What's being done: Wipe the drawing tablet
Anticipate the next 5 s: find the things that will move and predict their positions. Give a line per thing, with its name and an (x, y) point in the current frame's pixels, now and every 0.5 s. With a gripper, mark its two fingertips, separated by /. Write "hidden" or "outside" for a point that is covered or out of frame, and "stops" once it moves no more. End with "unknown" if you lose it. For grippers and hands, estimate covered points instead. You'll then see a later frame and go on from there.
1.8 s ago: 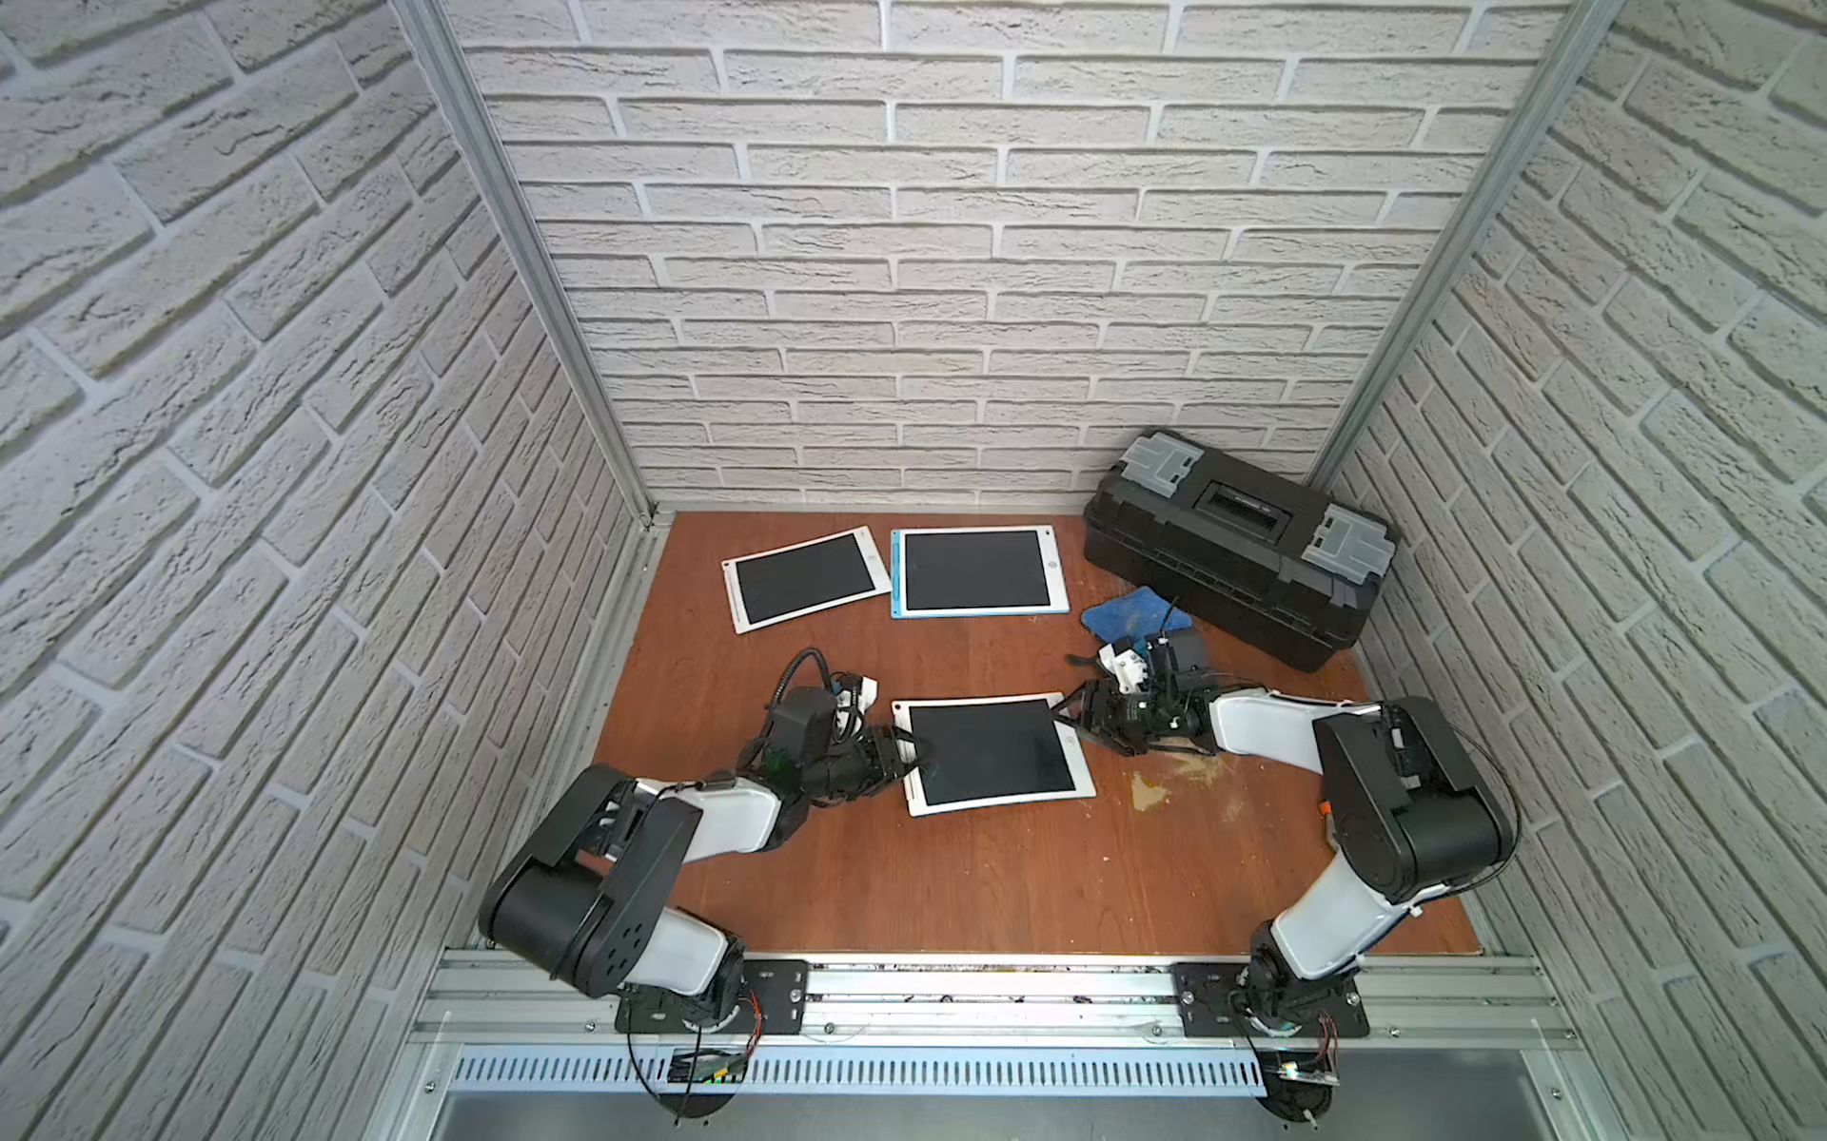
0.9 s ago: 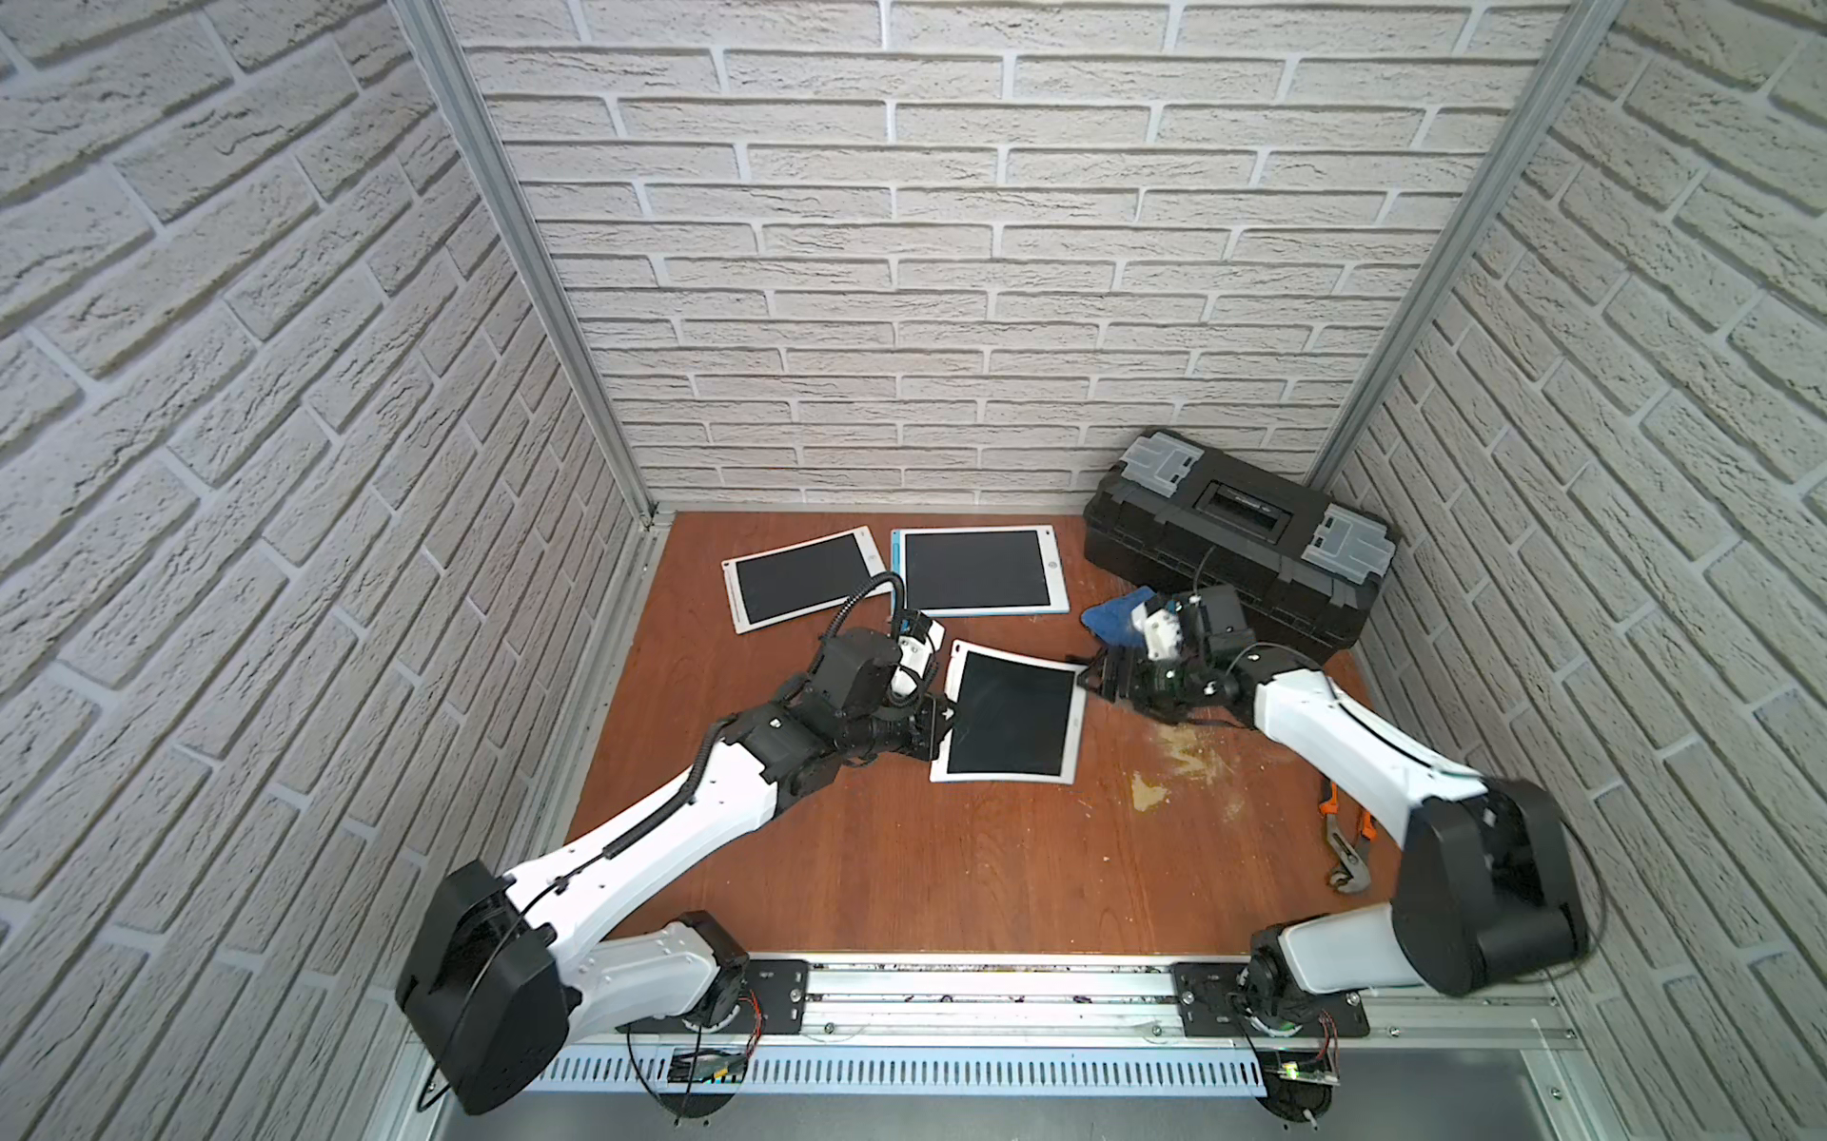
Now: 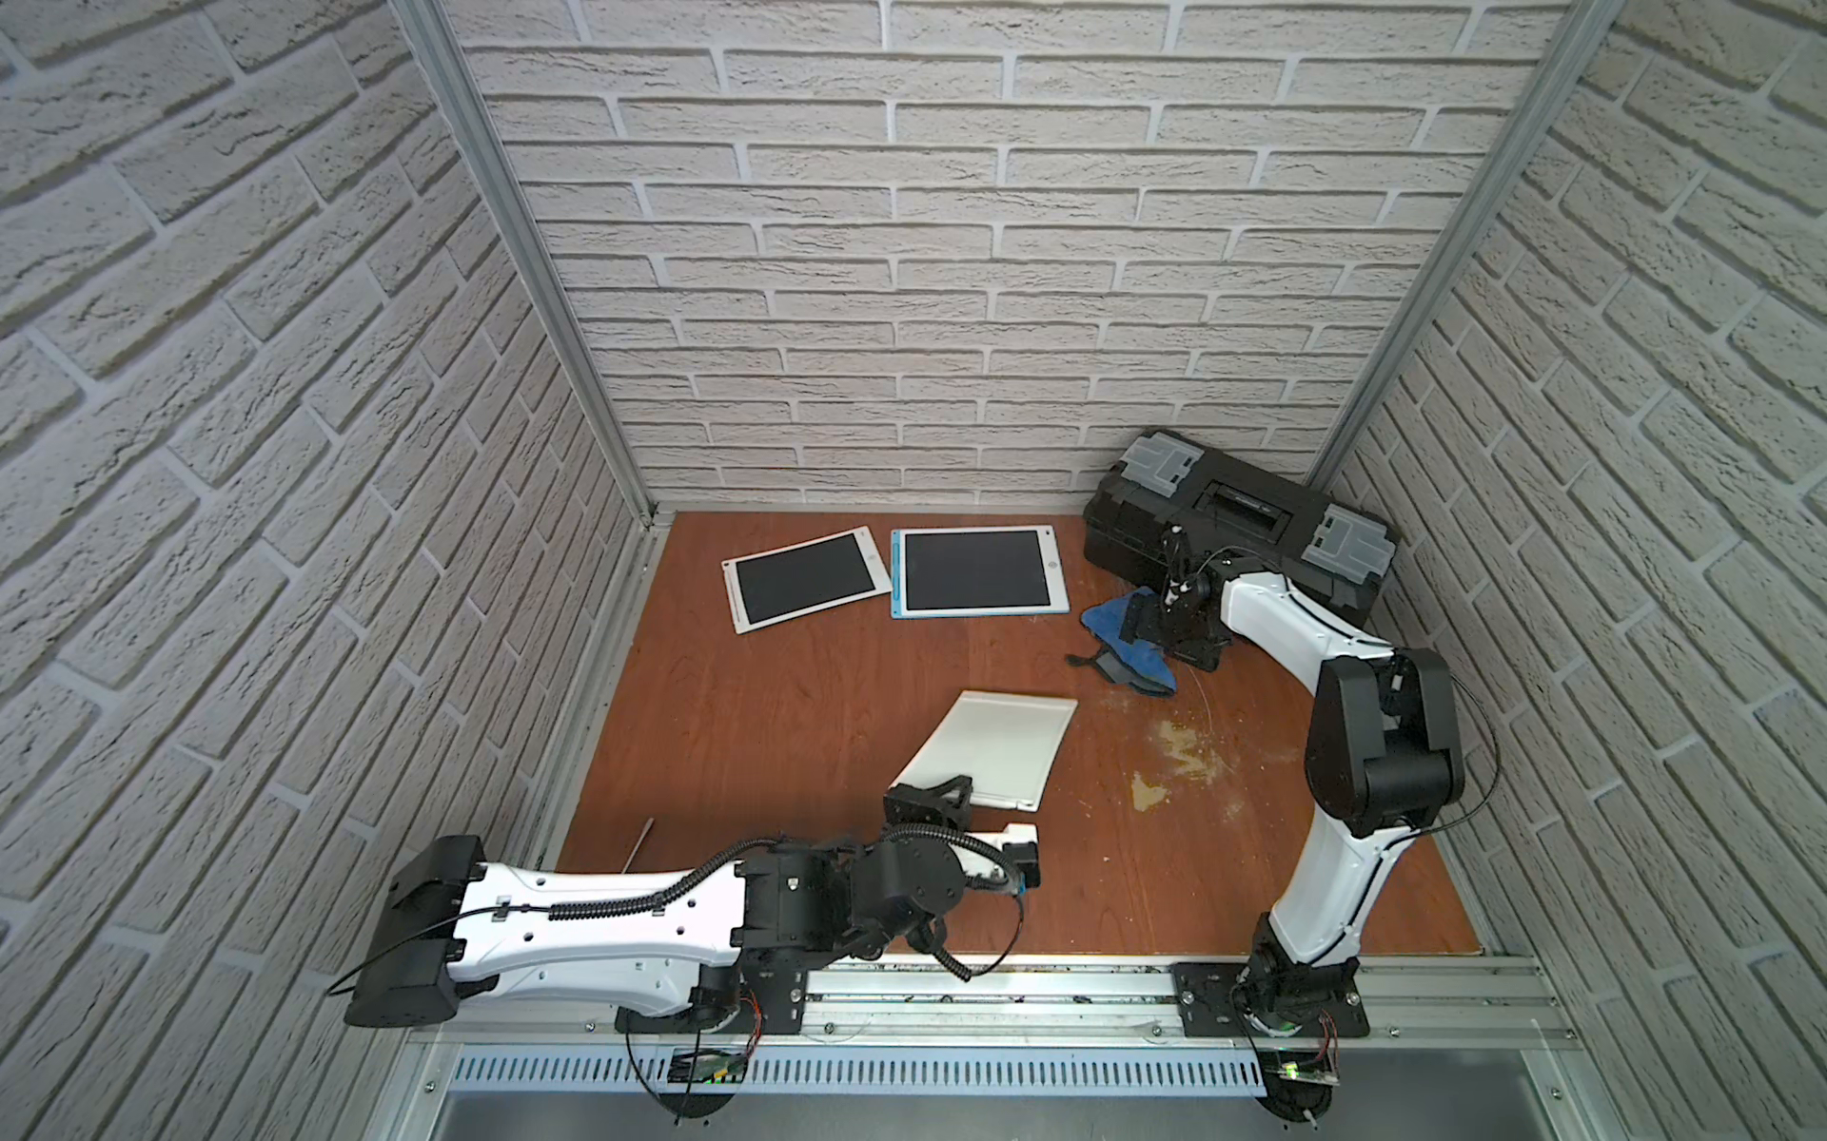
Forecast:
white-framed drawing tablet: (988, 750) (1008, 827) (1019, 839) (1019, 854) (999, 881) (996, 861) stops
blue and grey cloth: (1128, 645) (1133, 642) (1185, 542) (1129, 628) (1036, 770) (1019, 833) (1005, 831) (991, 828) (963, 876) (1020, 820) (1023, 779)
robot's left gripper: (968, 778)/(969, 784) (980, 848)/(978, 853) (989, 861)/(986, 866) (976, 877)/(973, 882) (954, 895)/(951, 900) stops
robot's right gripper: (1126, 637)/(1182, 658) (1146, 662)/(1147, 663) (1184, 547)/(1186, 548) (1147, 631)/(1148, 631) (1055, 759)/(1056, 759) (1037, 832)/(1038, 832) (1003, 866)/(1004, 866) (1033, 807)/(1034, 807) (960, 920)/(961, 920) (1046, 877)/(1047, 877) (1048, 795)/(1049, 795)

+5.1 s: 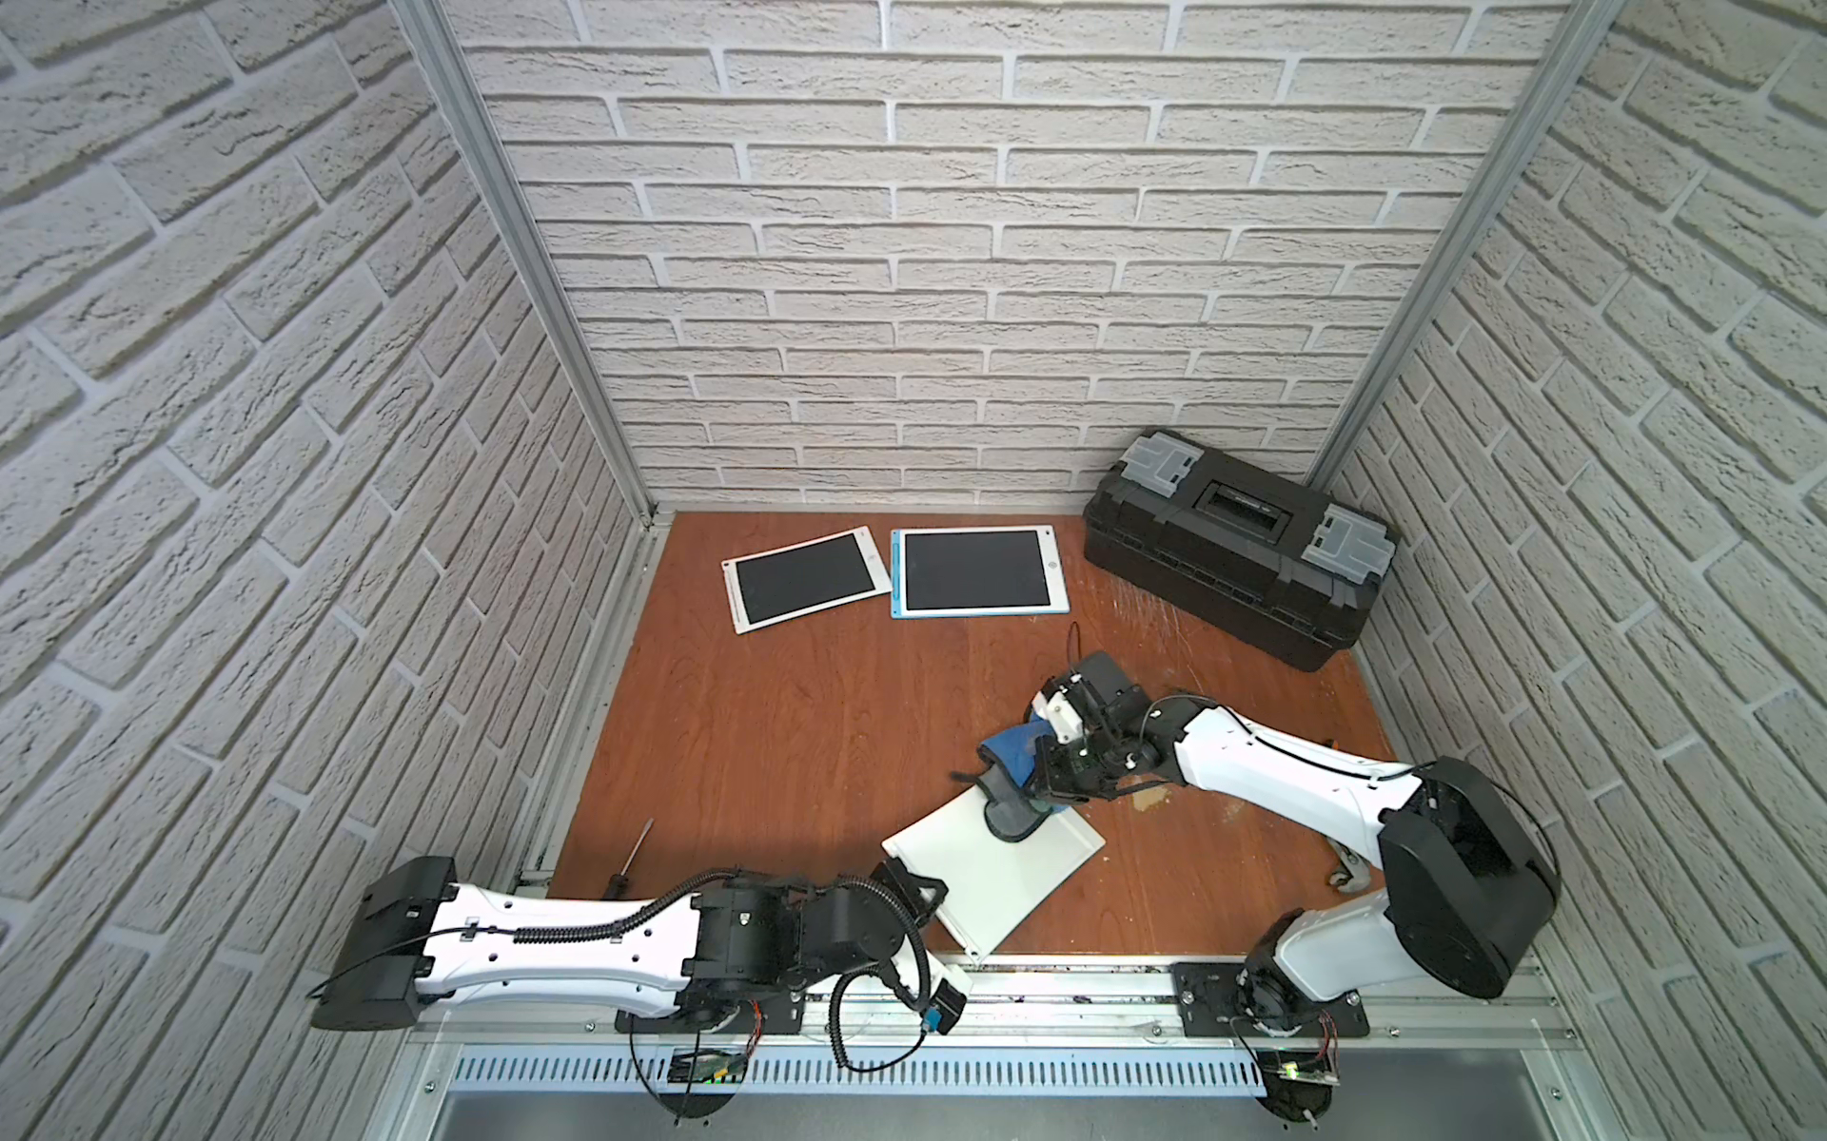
blue and grey cloth: (1019, 773) (933, 850) (1045, 790) (1031, 767) (923, 835) (989, 819) (986, 773) (919, 819) (985, 799) (945, 762) (936, 838)
robot's right gripper: (1024, 794)/(1025, 794) (955, 888)/(956, 887) (1080, 854)/(1081, 854) (1034, 793)/(1036, 793) (936, 881)/(937, 880) (1036, 903)/(1037, 903) (1013, 823)/(1014, 823) (934, 894)/(935, 893) (1021, 865)/(1022, 865) (957, 821)/(958, 821) (971, 915)/(972, 914)

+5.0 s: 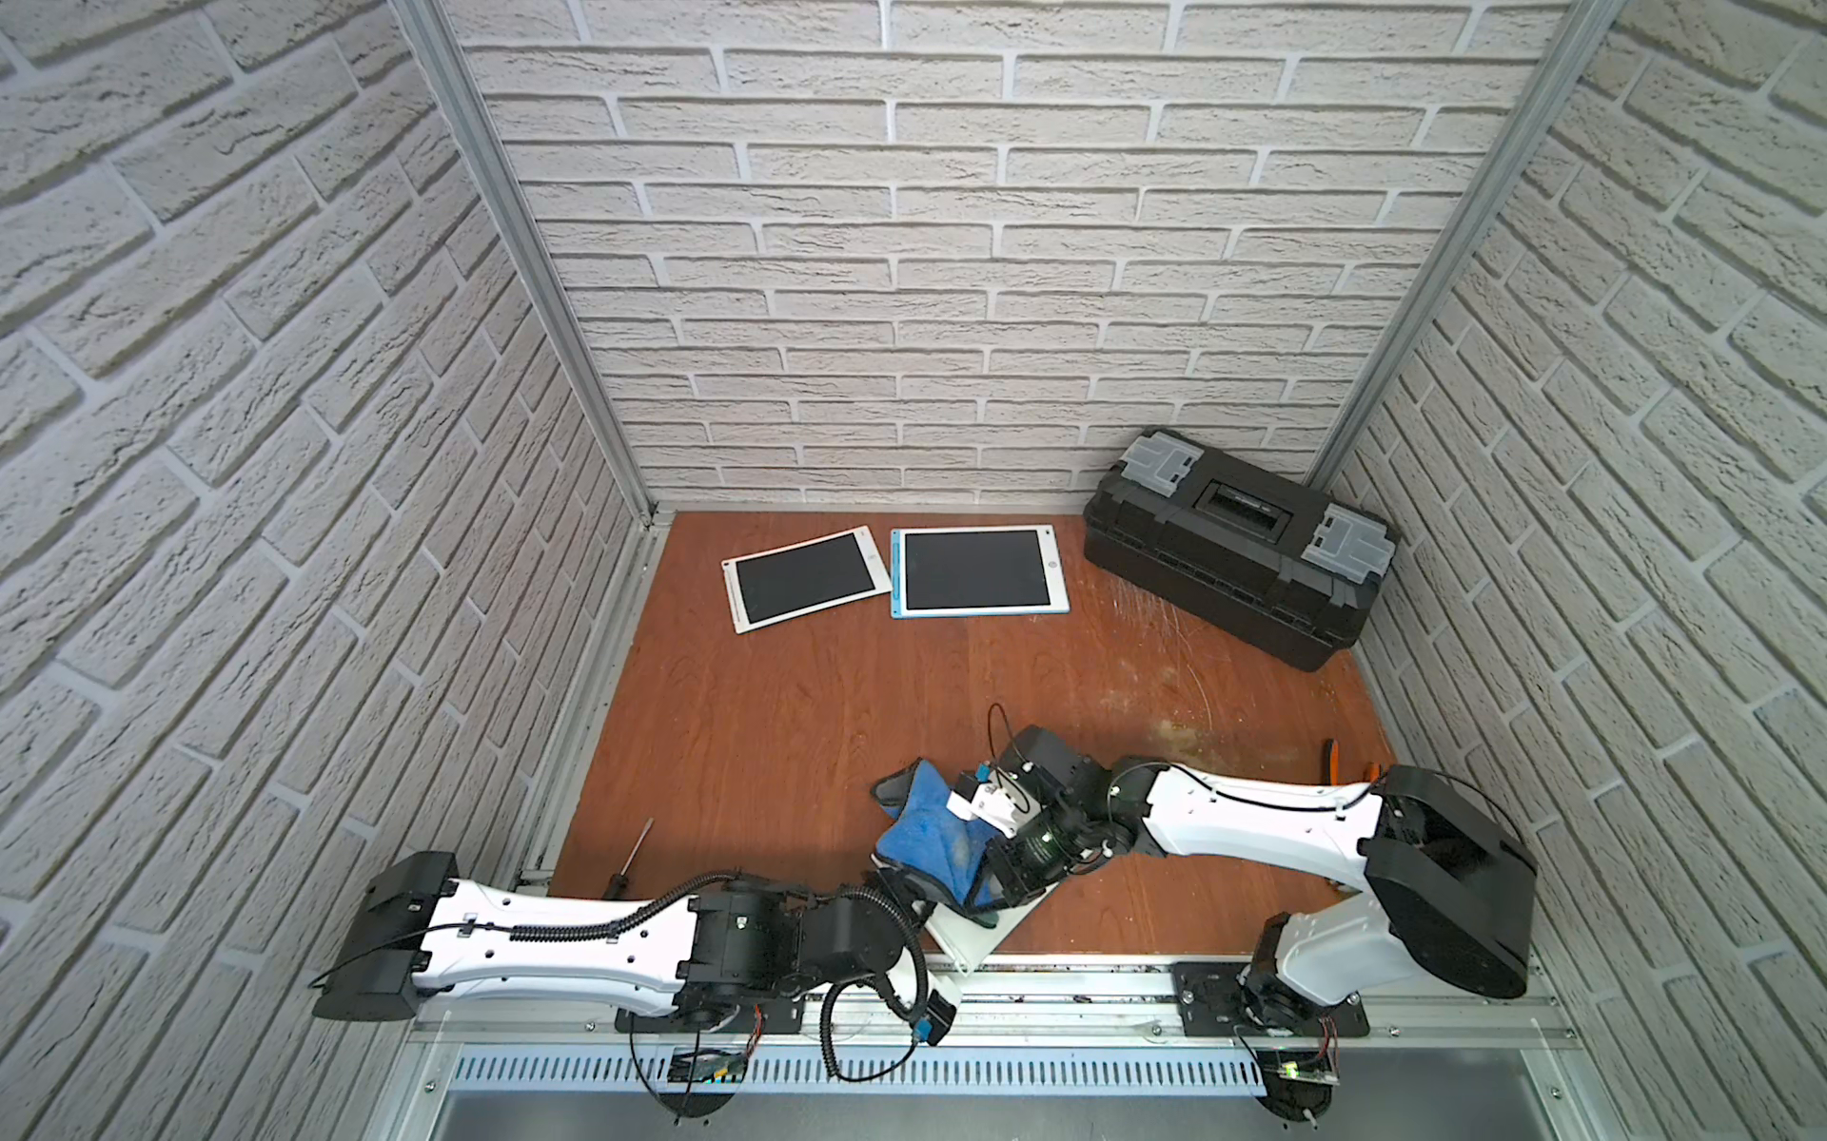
white-framed drawing tablet: (985, 870) (984, 868) (982, 871) (983, 871) (991, 829) (980, 731) (894, 607) (904, 583) (898, 703) (889, 784) (877, 785)
blue and grey cloth: (936, 839) (971, 783) (915, 808) (966, 841) (1017, 777) (1047, 683) (1072, 652) (1094, 598) (1067, 637) (1046, 681) (1032, 703)
robot's left gripper: (933, 899)/(929, 904) (936, 893)/(932, 898) (931, 900)/(927, 905) (932, 903)/(928, 909) (935, 854)/(933, 861) (898, 749)/(903, 756) (874, 651)/(881, 654) (881, 574)/(887, 575) (851, 707)/(855, 706) (841, 802)/(844, 799) (842, 802)/(847, 799)
robot's right gripper: (971, 915)/(972, 914) (1001, 827)/(1001, 827) (917, 878)/(917, 878) (1007, 927)/(1008, 927) (1042, 836)/(1042, 836) (1061, 688)/(1062, 688) (1072, 627)/(1073, 628) (1102, 585)/(1103, 585) (1086, 639)/(1087, 639) (1059, 665)/(1060, 665) (1030, 661)/(1082, 667)

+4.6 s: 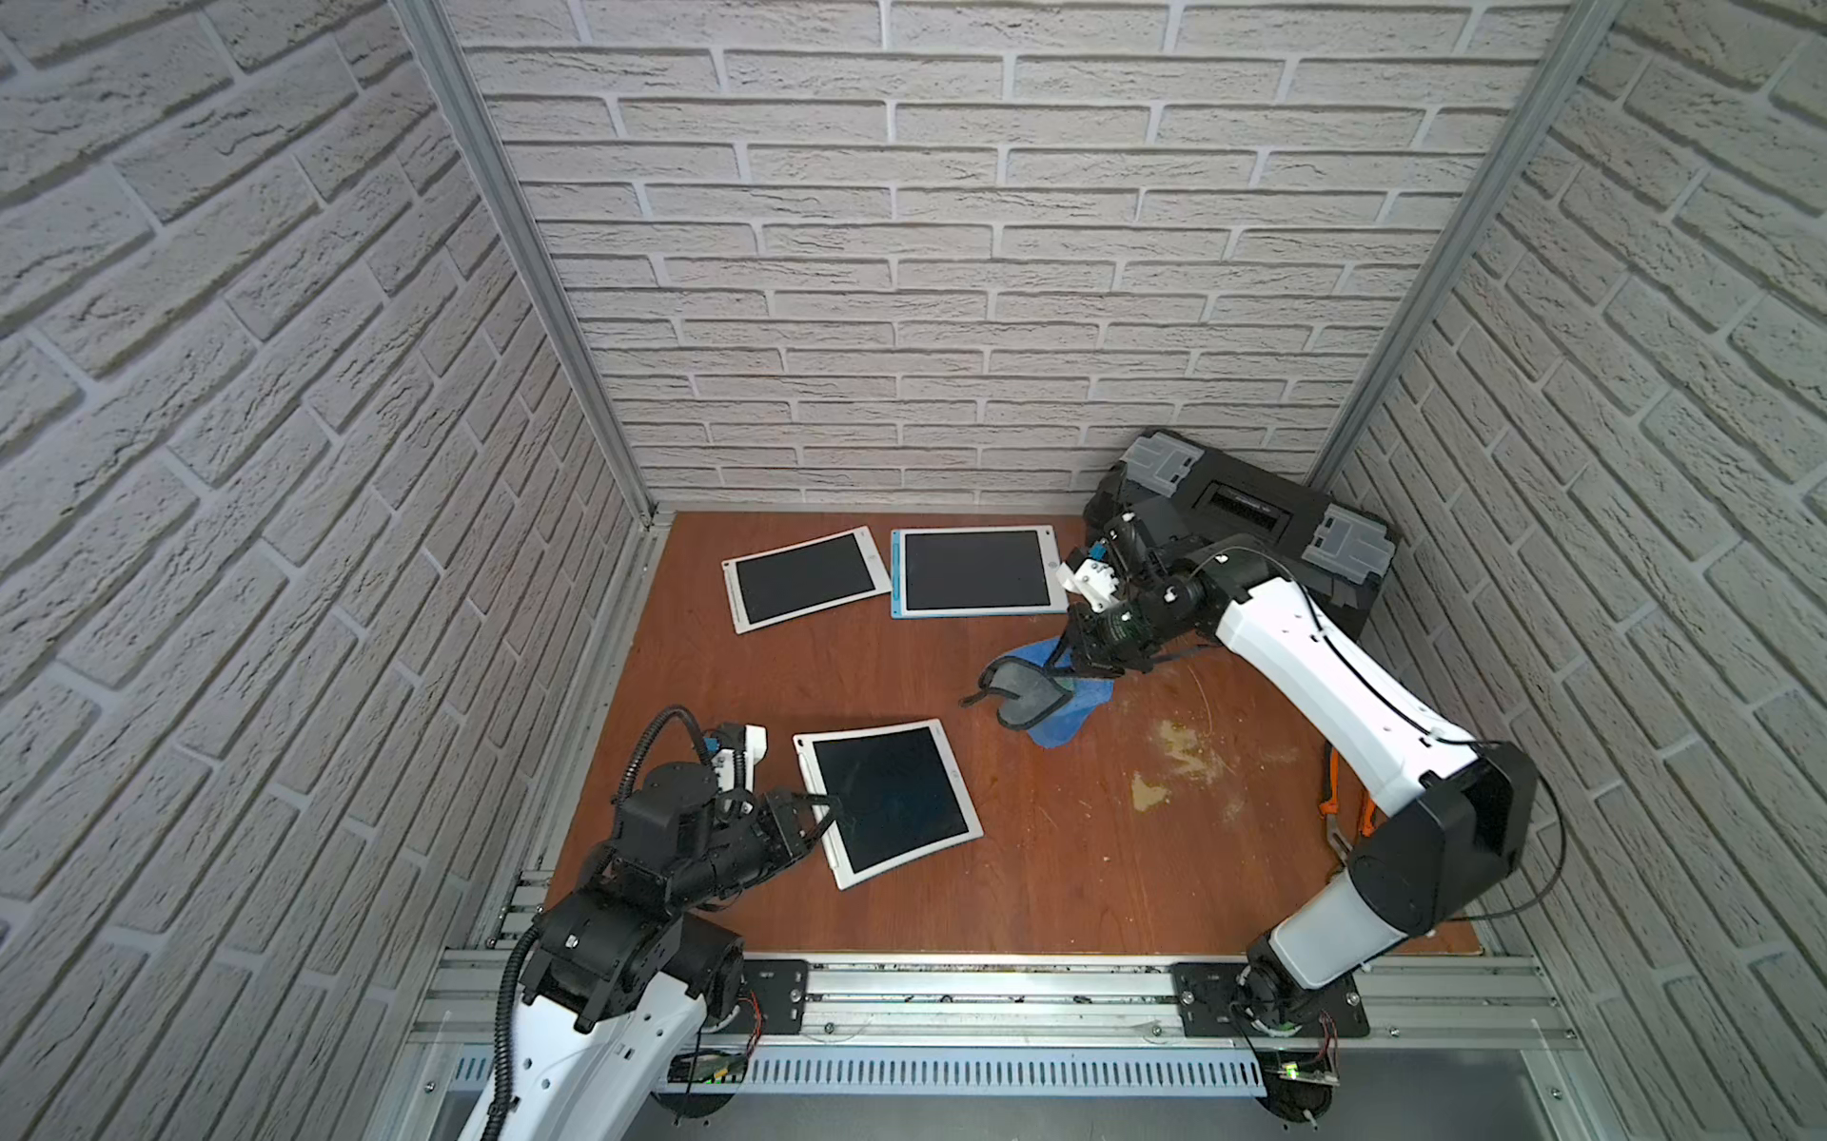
white-framed drawing tablet: (888, 799) (875, 781) (861, 764) stops
blue and grey cloth: (1042, 690) (1030, 706) (1018, 721) (1009, 726) (1013, 714) (1031, 688) (1052, 640) (1036, 705) stops
robot's left gripper: (837, 807)/(841, 804) (841, 795)/(846, 792) (808, 756)/(813, 753) stops
robot's right gripper: (1049, 670)/(1054, 670) (1031, 665)/(1080, 667) (988, 779)/(1006, 774) (988, 754)/(1027, 746) (1006, 751)/(1009, 751) (1071, 636)/(1073, 636) (1079, 574)/(1081, 574) (1019, 722)/(1020, 722) (1024, 655)/(1026, 656) (1008, 654)/(1062, 648) (1006, 697)/(1058, 689)

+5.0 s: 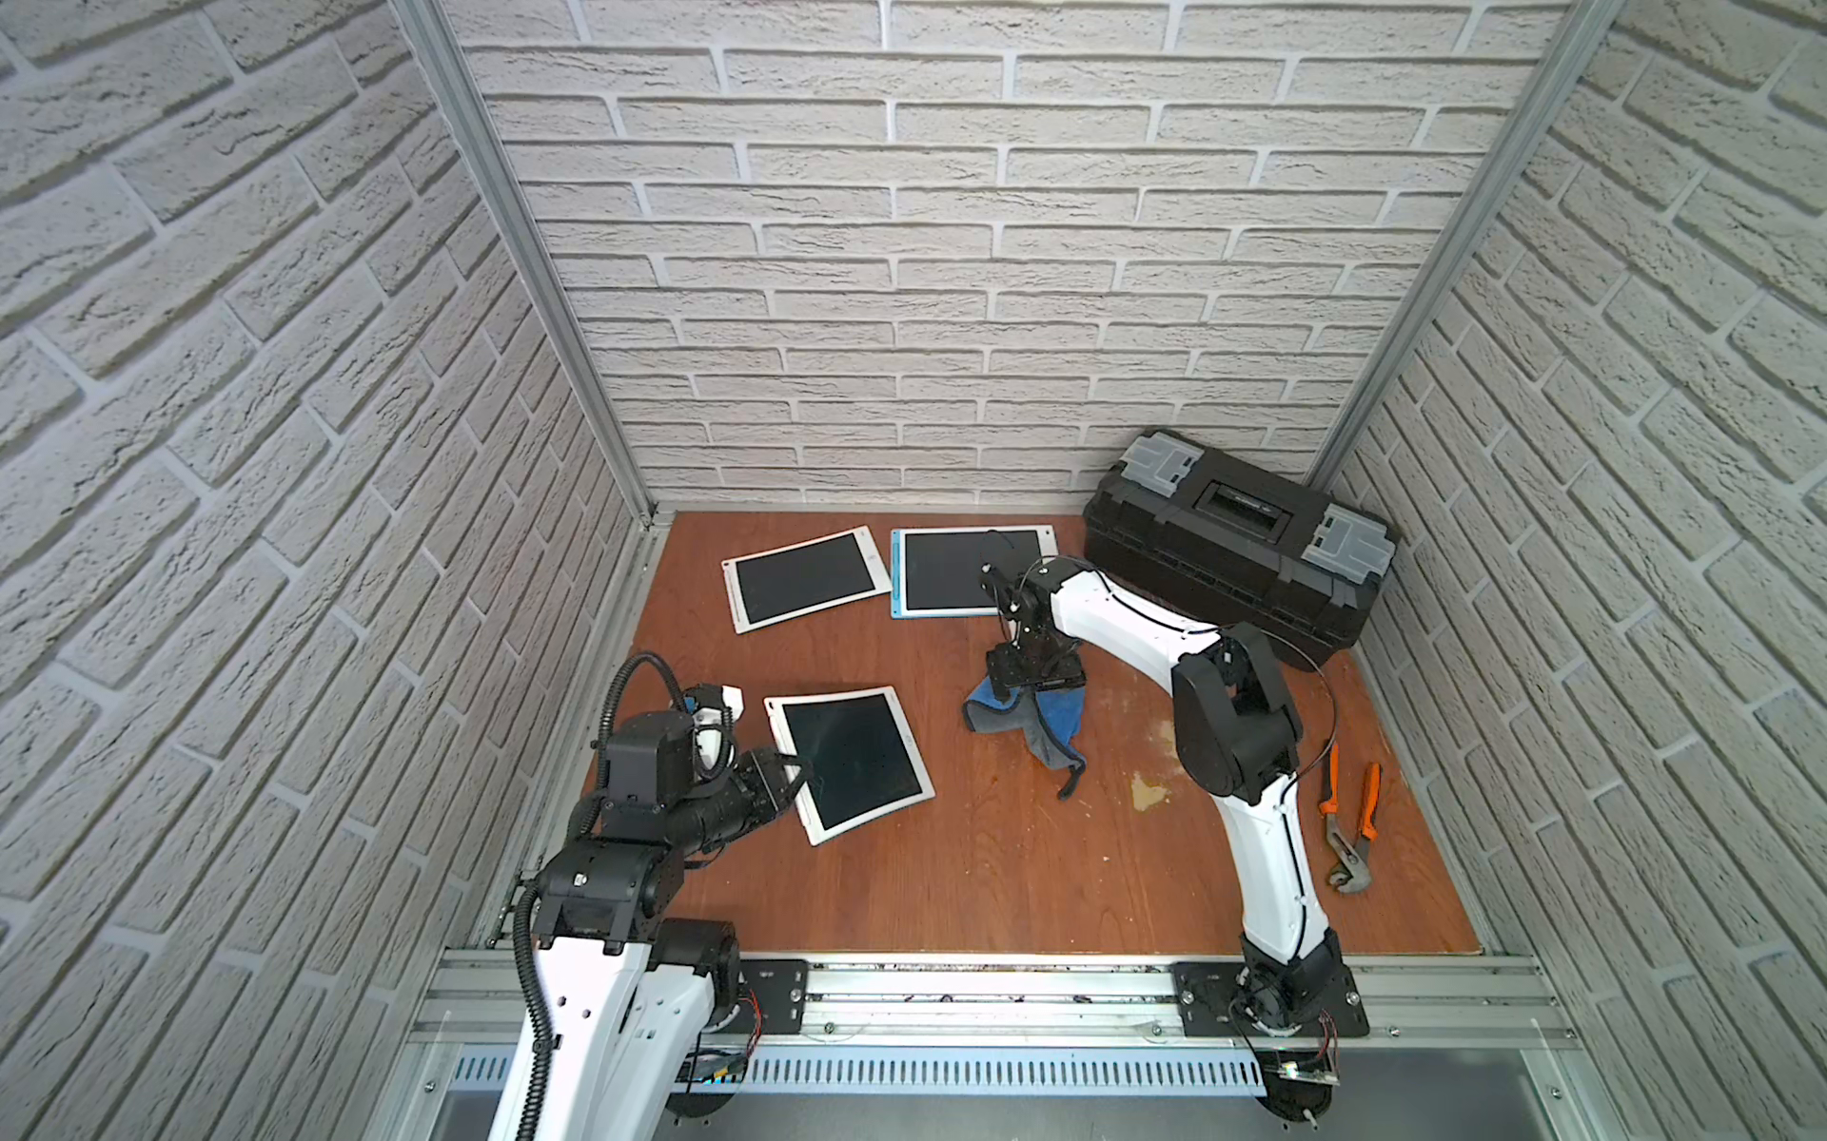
white-framed drawing tablet: (851, 759) (879, 774) (908, 789) (936, 804) stops
blue and grey cloth: (1033, 716) (1033, 714) (1033, 712) (1033, 710) (946, 753) (937, 784) (998, 803) (966, 768) (933, 802) (977, 815) (919, 834)
robot's left gripper: (806, 767)/(811, 764) (807, 767)/(812, 764) (828, 781)/(832, 778) (868, 807)/(871, 804) (868, 811)/(872, 807) (866, 815)/(869, 811) (861, 811)/(865, 807) stops
robot's right gripper: (1006, 697)/(1058, 689) (1015, 726)/(1042, 725) (1056, 653)/(1060, 654) (1036, 701)/(1039, 702) (940, 755)/(943, 755) (872, 790)/(875, 790) (968, 823)/(971, 824) (957, 760)/(960, 761) (905, 800)/(909, 800) (946, 827)/(949, 827) (937, 819)/(940, 819)

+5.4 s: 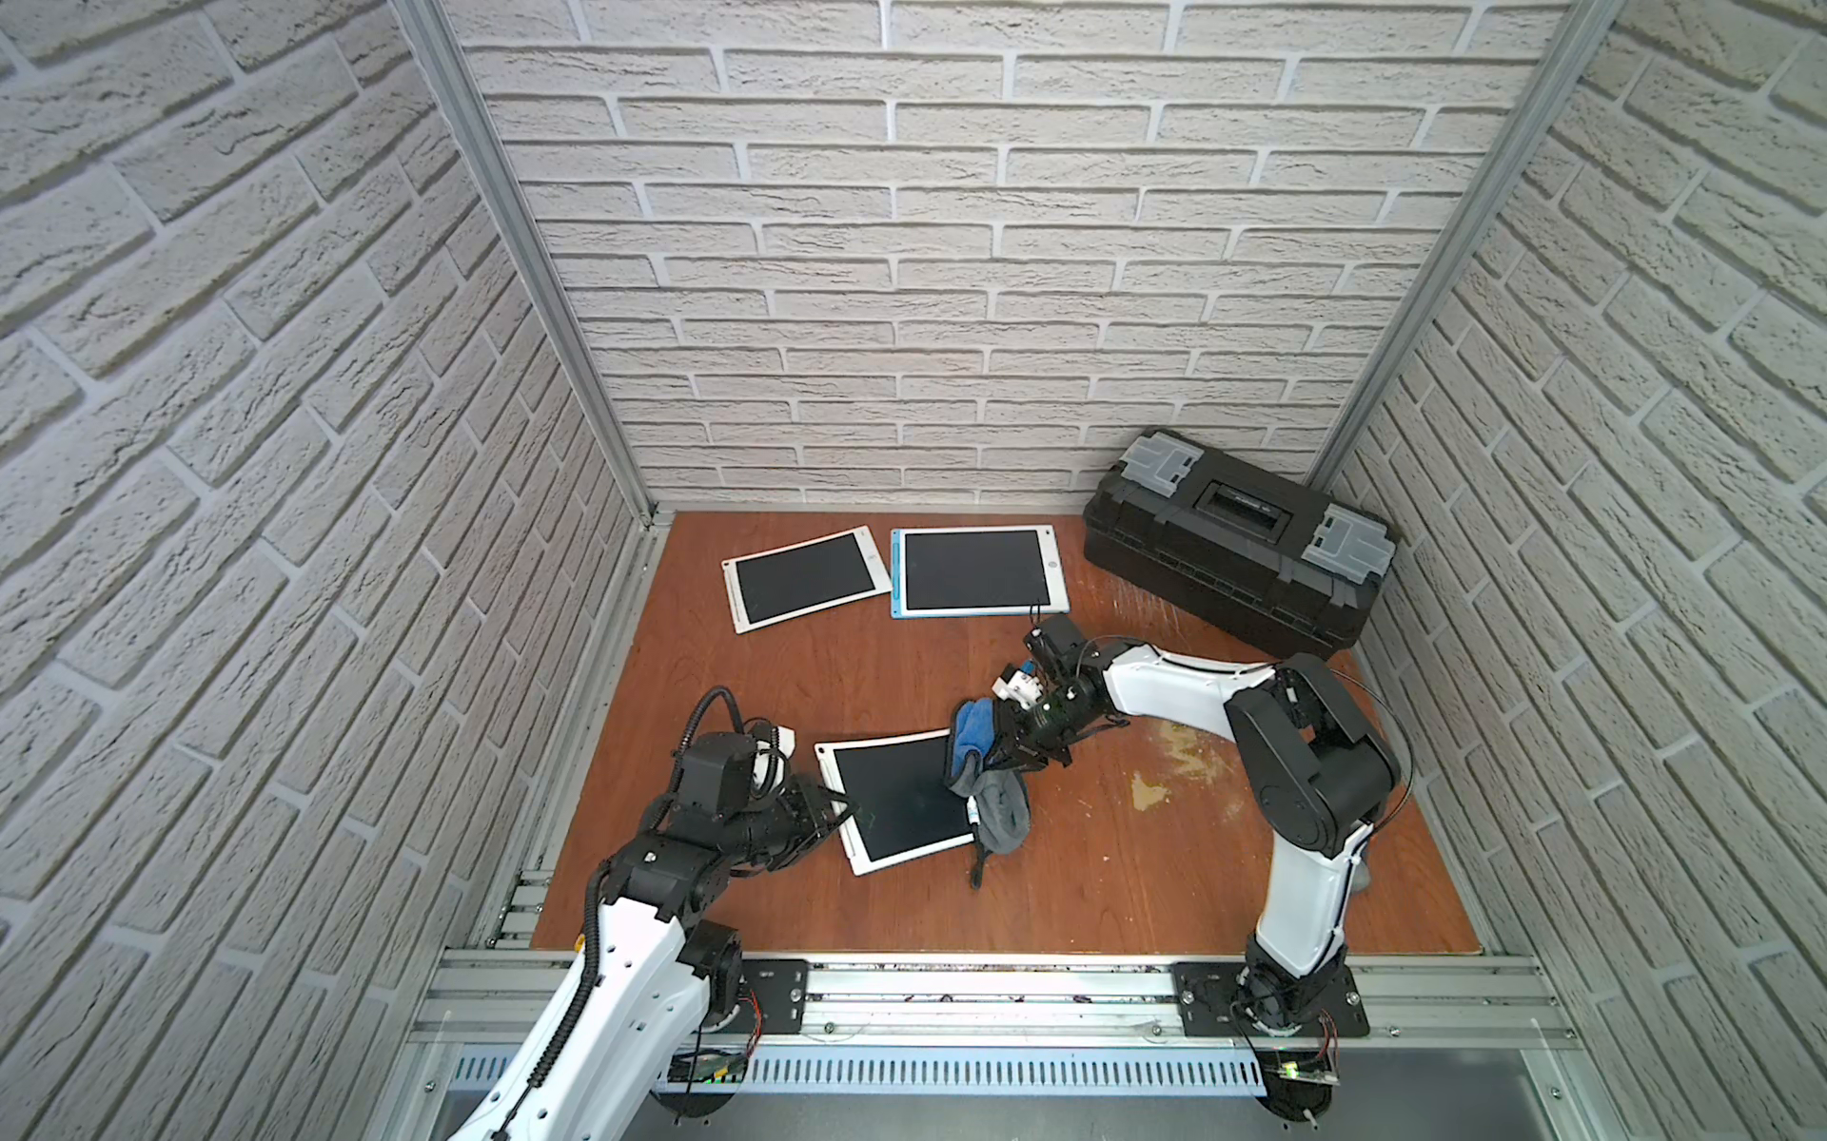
white-framed drawing tablet: (922, 799) (919, 802) (918, 802) (918, 798) (915, 794) (903, 777) (865, 719) (909, 699) (954, 679) (978, 708) (968, 702)
blue and grey cloth: (988, 779) (923, 781) (938, 787) (973, 811) (899, 833) (1028, 755) (1028, 705) (1042, 709) (1056, 713) stops
robot's left gripper: (853, 810)/(857, 806) (849, 816)/(853, 812) (849, 818)/(853, 814) (851, 813)/(855, 809) (848, 814)/(852, 810) (837, 778)/(841, 775) (819, 724)/(823, 723) (841, 687)/(844, 690) (858, 707)/(859, 711) (868, 725)/(869, 730) (867, 725)/(868, 730)
robot's right gripper: (984, 770)/(987, 771) (858, 762)/(862, 761) (956, 778)/(959, 779) (965, 816)/(968, 816) (885, 826)/(888, 826) (1029, 737)/(1032, 739) (1028, 667)/(1077, 678) (1035, 686)/(1048, 684) (1101, 653)/(1104, 640) (1092, 678)/(1088, 663) (1107, 662)/(1111, 656)

